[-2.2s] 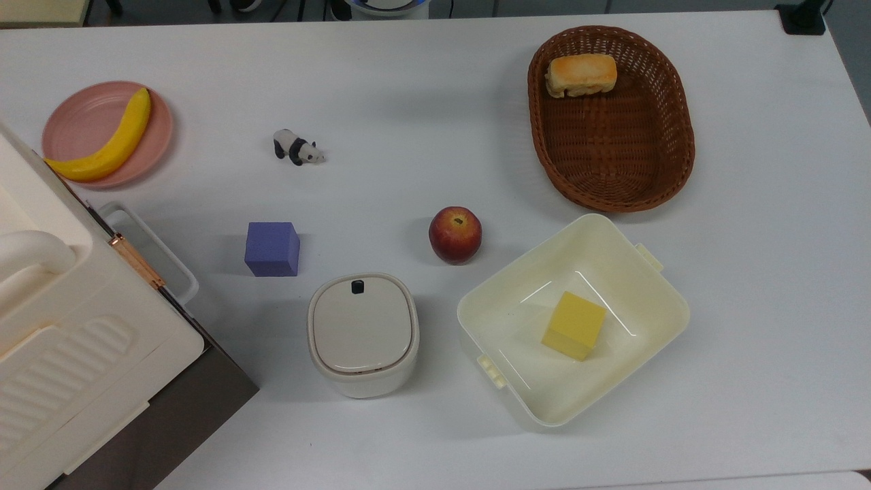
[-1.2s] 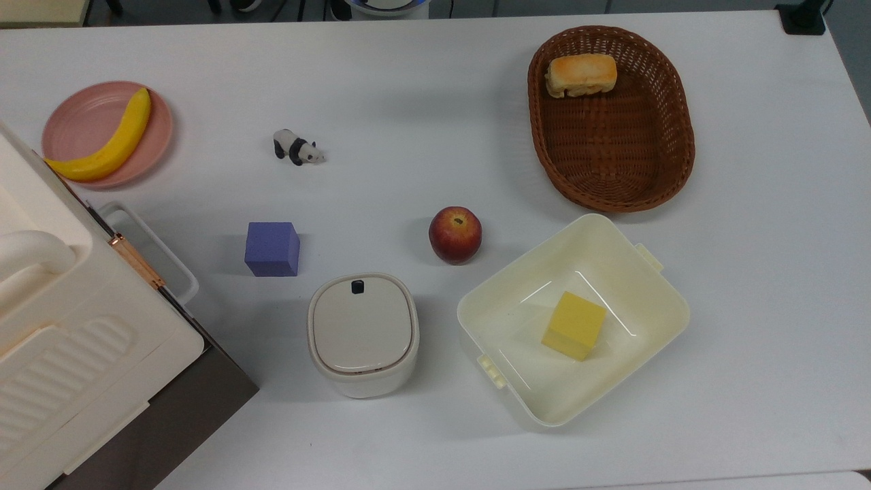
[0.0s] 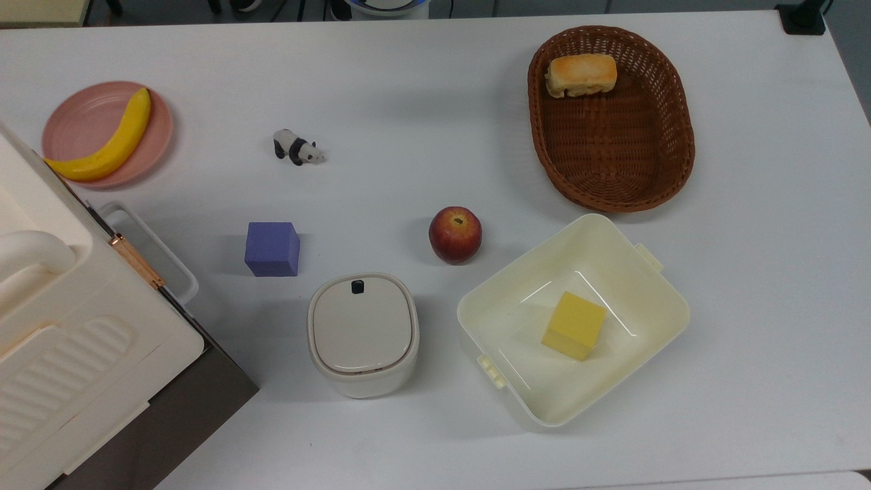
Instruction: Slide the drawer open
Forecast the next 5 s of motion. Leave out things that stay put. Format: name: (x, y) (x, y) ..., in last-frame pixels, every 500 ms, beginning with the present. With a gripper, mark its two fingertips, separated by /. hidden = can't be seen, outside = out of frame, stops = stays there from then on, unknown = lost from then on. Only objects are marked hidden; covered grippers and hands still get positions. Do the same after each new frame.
gripper: outside outside (248, 4)/(328, 12) (222, 57)/(304, 61) (228, 91)/(309, 90) (230, 99)/(310, 91) (211, 173)/(284, 153) (200, 222)/(271, 202) (161, 245)/(233, 224) (158, 260)/(229, 238) (159, 262)/(229, 241)

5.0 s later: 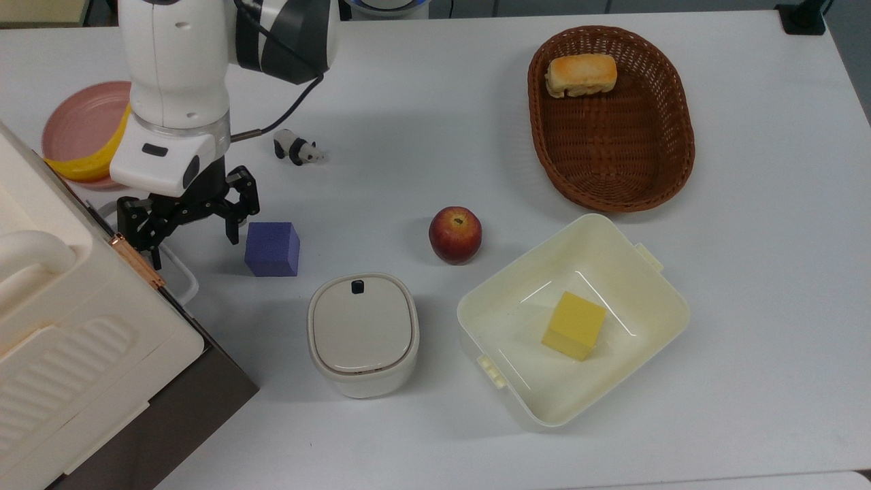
gripper: (159, 262)/(229, 241) (157, 266)/(228, 244) (157, 266)/(227, 243) (160, 265)/(227, 242) (160, 265)/(228, 242) (166, 266)/(223, 246) (164, 265)/(220, 246) (161, 262)/(213, 246) (163, 261)/(211, 247) (175, 259)/(194, 254) (179, 258)/(191, 255)

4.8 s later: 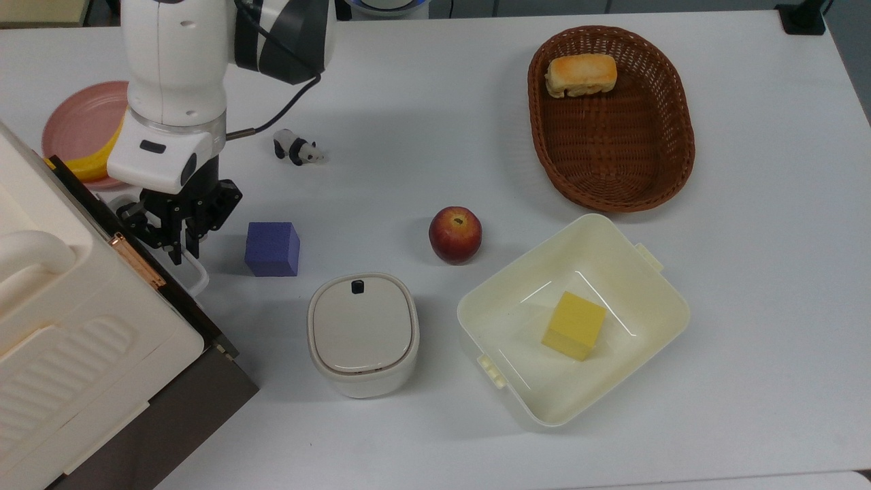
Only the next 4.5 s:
wooden drawer with white handle: (103, 295) (103, 295) (109, 291) (132, 270) (154, 252) (161, 248) stops
gripper: (178, 258)/(191, 254) (179, 258)/(191, 255) (181, 257)/(193, 254) (208, 235)/(219, 232) (235, 207)/(246, 202) (243, 198)/(254, 193) (269, 142)/(310, 122) (307, 94)/(372, 77) (339, 82)/(409, 87) (291, 49)/(365, 58)

